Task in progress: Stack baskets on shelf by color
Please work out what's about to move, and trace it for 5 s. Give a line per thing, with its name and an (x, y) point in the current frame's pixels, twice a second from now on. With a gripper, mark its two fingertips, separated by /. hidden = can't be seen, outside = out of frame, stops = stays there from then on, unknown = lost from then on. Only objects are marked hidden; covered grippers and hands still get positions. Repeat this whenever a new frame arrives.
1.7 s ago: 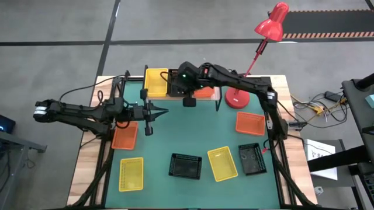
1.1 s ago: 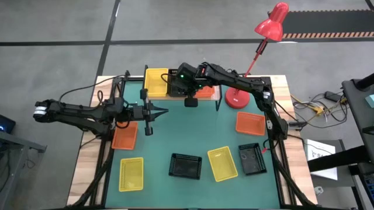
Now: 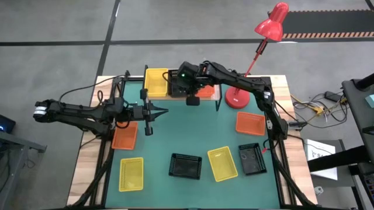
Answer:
black plastic basket: (185, 166) (185, 166) (185, 166) (185, 166) (185, 166) (185, 166) (185, 160) (184, 150) (182, 136) (182, 105) (179, 82)
robot's left gripper: (167, 109)/(167, 109) (167, 109)/(167, 109) (167, 109)/(167, 109) (177, 122)/(177, 122) (179, 122)/(179, 122) (173, 120)/(173, 120) (168, 122)/(168, 122) (166, 117)/(166, 117) (151, 103)/(151, 103) (147, 104)/(147, 104) (148, 104)/(148, 104)
robot's right gripper: (185, 88)/(185, 88) (193, 99)/(193, 99) (200, 131)/(200, 131) (205, 143)/(205, 143) (200, 163)/(197, 157) (201, 172)/(196, 166) (197, 171)/(195, 169) (194, 170)/(194, 170) (191, 155)/(191, 155) (184, 120)/(184, 119) (181, 94)/(181, 93)

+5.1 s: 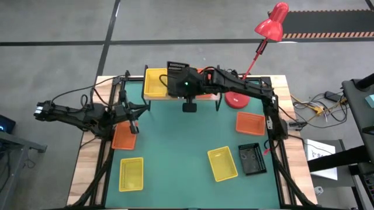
robot's left gripper: (148, 105)/(148, 105) (146, 104)/(146, 104) (141, 102)/(141, 102) (141, 102)/(141, 102) (142, 102)/(142, 102) (148, 105)/(148, 105) (152, 106)/(152, 106) (164, 116)/(164, 116) (168, 133)/(168, 133) (150, 150)/(150, 150) (130, 150)/(130, 150)
robot's right gripper: (180, 92)/(180, 92) (179, 90)/(179, 90) (179, 90)/(179, 89) (177, 90)/(177, 88) (187, 115)/(187, 115) (192, 136)/(192, 136) (205, 131)/(204, 131) (216, 126)/(216, 126) (218, 124)/(218, 124) (223, 123)/(223, 123) (223, 124)/(223, 124)

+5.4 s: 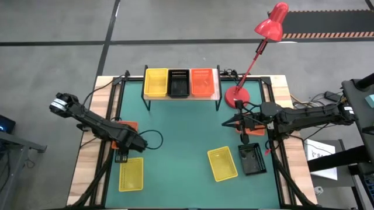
orange plastic basket: (125, 135) (127, 136) (129, 138) (154, 136) (179, 134) (196, 120) (202, 89) (204, 77) stops
robot's left gripper: (125, 147)/(124, 153) (124, 148)/(124, 151) (129, 152)/(129, 152) (145, 154)/(145, 154) (170, 153)/(170, 153) (185, 123)/(185, 123) (193, 85)/(193, 85) (195, 82)/(195, 82) (199, 84)/(199, 84) stops
robot's right gripper: (223, 124)/(223, 124) (223, 124)/(223, 124) (223, 124)/(223, 124) (228, 122)/(228, 122) (232, 122)/(232, 122) (232, 123)/(232, 123) (237, 122)/(237, 122) (241, 119)/(241, 119) stops

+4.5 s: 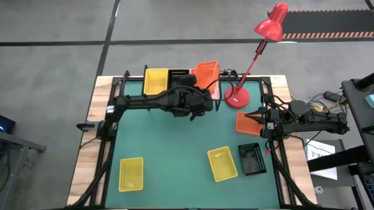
robot's left gripper: (199, 89)/(199, 89) (199, 87)/(199, 87) (199, 87)/(199, 87) (198, 84)/(199, 88) (206, 109)/(206, 113) (200, 135)/(200, 137) (168, 158)/(168, 159) (134, 195)/(134, 197) (131, 190)/(130, 198) (133, 191)/(132, 195) (134, 191)/(134, 191)

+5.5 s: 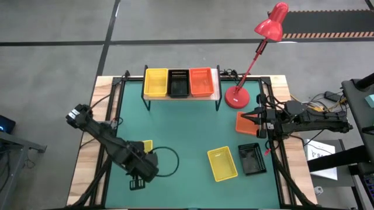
yellow plastic basket: (140, 157) (167, 127) (164, 84) (157, 78) (155, 78) (155, 82) stops
robot's left gripper: (142, 172)/(142, 172) (161, 144)/(161, 144) (162, 101)/(162, 101) (156, 84)/(156, 84) (153, 90)/(153, 90) (155, 92)/(155, 92) (156, 92)/(156, 94) (154, 90)/(154, 94) (162, 104)/(162, 107) (174, 127)/(174, 128) (174, 126)/(174, 127)
robot's right gripper: (236, 117)/(236, 117) (236, 117)/(236, 117) (236, 117)/(236, 117) (236, 117)/(236, 117) (236, 117)/(236, 117) (236, 117)/(236, 117) (236, 117)/(236, 117) (236, 117)/(236, 117) (236, 118)/(236, 117) (233, 119)/(233, 119) (227, 122)/(227, 122)

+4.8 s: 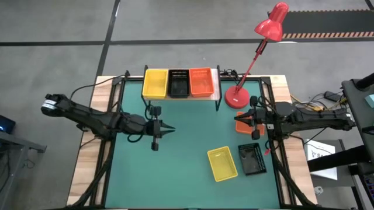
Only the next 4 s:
yellow plastic basket: (222, 164) (222, 164) (222, 164) (222, 164) (222, 164) (222, 164) (222, 164) (220, 164) (212, 160)
robot's left gripper: (176, 129)/(176, 130) (169, 122)/(169, 123) (162, 116)/(162, 117) (157, 115)/(157, 116) stops
robot's right gripper: (230, 120)/(230, 120) (223, 131)/(223, 131) (220, 154)/(220, 154) (216, 169)/(216, 169) (222, 178)/(222, 178) (228, 182)/(226, 174) (229, 184)/(227, 177) (223, 182)/(223, 182) (215, 176)/(215, 176)

